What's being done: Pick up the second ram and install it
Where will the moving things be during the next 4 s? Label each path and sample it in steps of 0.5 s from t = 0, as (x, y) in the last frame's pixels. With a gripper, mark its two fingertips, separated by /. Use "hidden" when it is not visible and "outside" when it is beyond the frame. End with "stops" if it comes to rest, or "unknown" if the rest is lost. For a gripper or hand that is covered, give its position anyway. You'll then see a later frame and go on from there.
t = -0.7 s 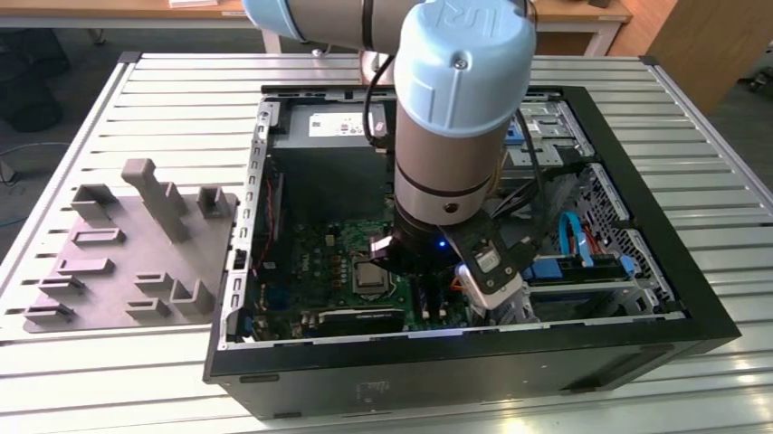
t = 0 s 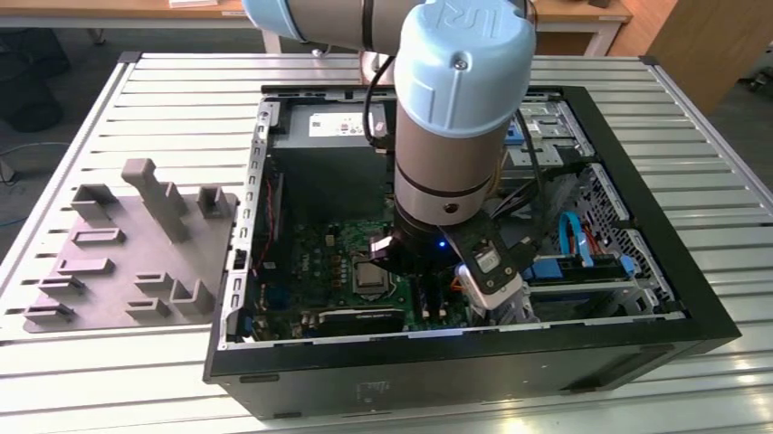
gripper: (425, 284)/(424, 284) (426, 280)/(425, 280) (427, 275)/(427, 275) (427, 274)/(427, 274) (427, 272)/(427, 272) (426, 267)/(426, 267) (425, 259)/(424, 259) (424, 254)/(423, 254) (424, 252)/(424, 252)

